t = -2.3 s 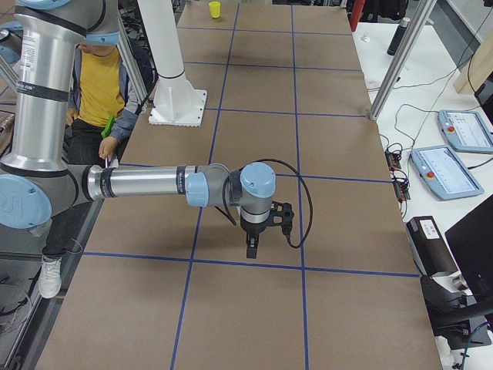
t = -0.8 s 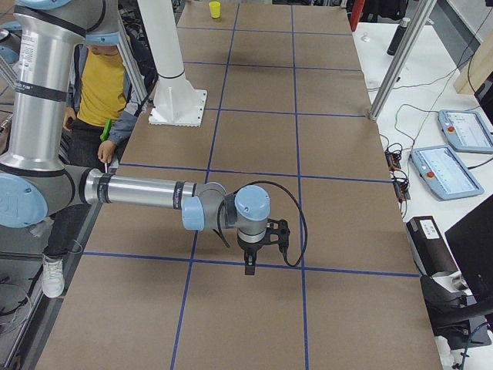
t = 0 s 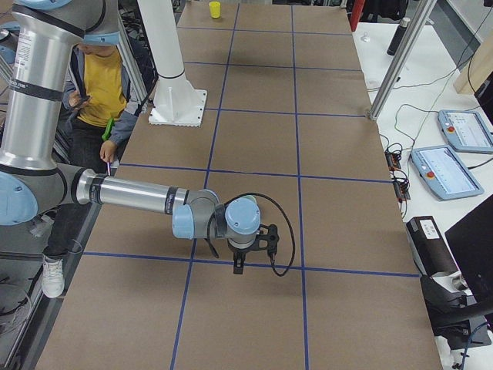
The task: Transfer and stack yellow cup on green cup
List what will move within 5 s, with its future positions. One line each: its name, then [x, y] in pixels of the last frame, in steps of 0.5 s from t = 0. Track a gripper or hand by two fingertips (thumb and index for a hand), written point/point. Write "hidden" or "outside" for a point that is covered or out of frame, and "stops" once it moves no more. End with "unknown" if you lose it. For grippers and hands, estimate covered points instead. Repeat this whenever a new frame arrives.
hand of person in yellow shirt on the left: [79, 96]/[80, 103] [86, 96]/[91, 103] [85, 96]/[93, 103] [83, 95]/[93, 102] [82, 94]/[94, 101] [83, 94]/[93, 100] [81, 100]/[87, 105] [77, 111]/[74, 115] [74, 116]/[69, 120] stops
bystander's hand: outside outside outside outside [475, 10]/[479, 17] [472, 11]/[475, 19] [469, 13]/[472, 20] [467, 14]/[470, 21] [465, 14]/[468, 22] stops
robot's left gripper: outside outside outside outside outside outside [223, 2]/[232, 0] [219, 5]/[228, 2] [218, 7]/[227, 4] [215, 9]/[223, 6] [212, 12]/[219, 9]
robot's right gripper: [241, 239]/[239, 266] [239, 241]/[237, 268] [237, 245]/[234, 272] [236, 248]/[232, 275] stops

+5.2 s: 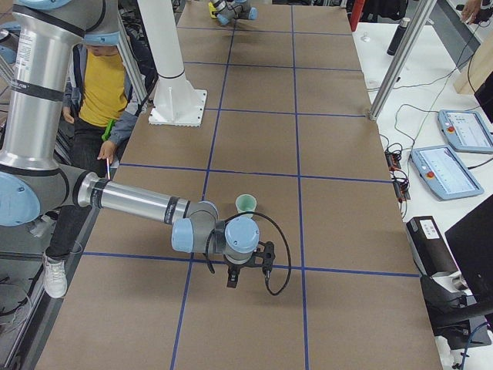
hand of person in yellow shirt on the left: [73, 119]/[71, 123] [72, 124]/[69, 129] [70, 130]/[68, 135] [76, 135]/[73, 141] [90, 139]/[83, 148] [97, 145]/[90, 154] [97, 150]/[91, 158] [97, 151]/[90, 159] [96, 153]/[89, 159] [96, 151]/[89, 156] [97, 143]/[90, 150]
bystander's hand: [461, 15]/[465, 22] [461, 14]/[464, 22] [460, 13]/[463, 21] [462, 11]/[465, 18] [465, 7]/[468, 13] outside outside outside outside outside outside
robot's left gripper: [211, 12]/[218, 8] [210, 11]/[216, 7] [209, 10]/[216, 6] [208, 9]/[214, 6] [206, 2]/[212, 1] outside outside outside outside outside outside
robot's right gripper: [236, 252]/[232, 278] [237, 251]/[233, 278] [237, 251]/[233, 277] [240, 249]/[236, 276] [242, 249]/[238, 275] [243, 247]/[239, 274] [244, 247]/[241, 273] [245, 247]/[242, 273] [245, 247]/[242, 273] [245, 246]/[242, 273] [249, 243]/[248, 270]

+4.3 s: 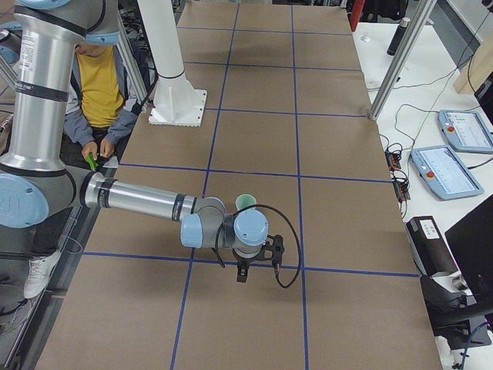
yellow cup: hidden hidden [313, 8] [307, 21] [295, 42] [281, 61] [272, 73] [269, 76] stops
hand of person in yellow shirt on the left: [96, 154]/[89, 160] [96, 146]/[90, 153] [97, 139]/[90, 146] outside outside outside [75, 106]/[65, 115] [77, 94]/[72, 102] [84, 92]/[91, 101] stops
robot's left gripper: outside outside outside/[312, 1] [313, 19]/[307, 24] [297, 45]/[288, 49] [282, 62]/[270, 65] [279, 74]/[268, 77] [276, 76]/[264, 79] stops
robot's right gripper: [245, 247]/[242, 273] [246, 245]/[244, 272] [252, 240]/[254, 267] [268, 222]/[276, 247] [295, 182]/[306, 205] [308, 124]/[315, 145] [302, 89]/[306, 108] [289, 70]/[291, 88] [279, 65]/[280, 83] [273, 68]/[274, 85] [269, 72]/[270, 88]

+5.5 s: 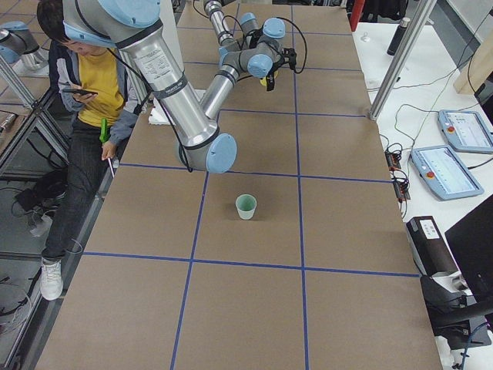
yellow cup: [267, 76] [267, 76] [270, 76] [273, 76] [289, 87] [308, 103] [308, 113] [306, 120] [304, 123] [289, 143] [270, 169]
hand of person in yellow shirt on the left: [82, 90]/[94, 96] [82, 90]/[94, 96] [83, 91]/[94, 96] [84, 93]/[95, 98] [86, 94]/[96, 99] [87, 94]/[96, 100] [88, 95]/[97, 101] [87, 95]/[93, 101] [85, 95]/[83, 100] outside outside
robot's left gripper: [274, 75]/[262, 77] [274, 75]/[262, 78] [276, 74]/[259, 77] [276, 74]/[259, 78] [277, 75]/[260, 78] [290, 67]/[276, 74] [308, 49]/[298, 58] [308, 25]/[301, 32] [300, 3]/[297, 11] outside/[288, 2] outside/[278, 2]
robot's right gripper: [267, 76]/[269, 90] [268, 80]/[268, 84] [270, 81]/[270, 82] [272, 81]/[272, 81] [287, 89]/[287, 90] [307, 107]/[306, 108] [311, 117]/[311, 118] [307, 126]/[307, 127] [303, 130]/[303, 131] [291, 146]/[291, 147] [271, 173]/[271, 174]

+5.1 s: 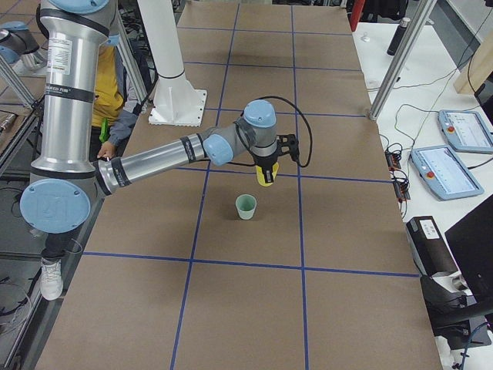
yellow cup: [267, 173] [259, 183] [251, 193] [247, 198] [247, 199] [247, 203] stops
robot's right gripper: [269, 179]/[269, 180] [257, 194]/[257, 195] [251, 199]/[251, 200] [250, 202]/[250, 203] [249, 202]/[249, 203] [249, 202]/[249, 203] [248, 198]/[250, 208] [247, 193]/[250, 214] [246, 211]/[246, 234] [240, 246]/[239, 272] [241, 242]/[240, 269]

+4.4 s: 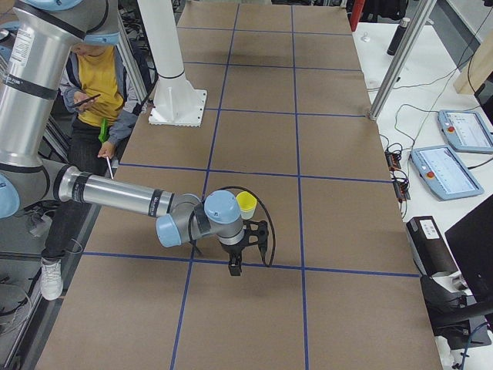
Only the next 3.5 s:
robot's right gripper: [242, 240]/[240, 265] [240, 246]/[239, 274] [239, 234]/[239, 261] [235, 244]/[236, 272] [231, 252]/[232, 279] [230, 254]/[231, 282] stops

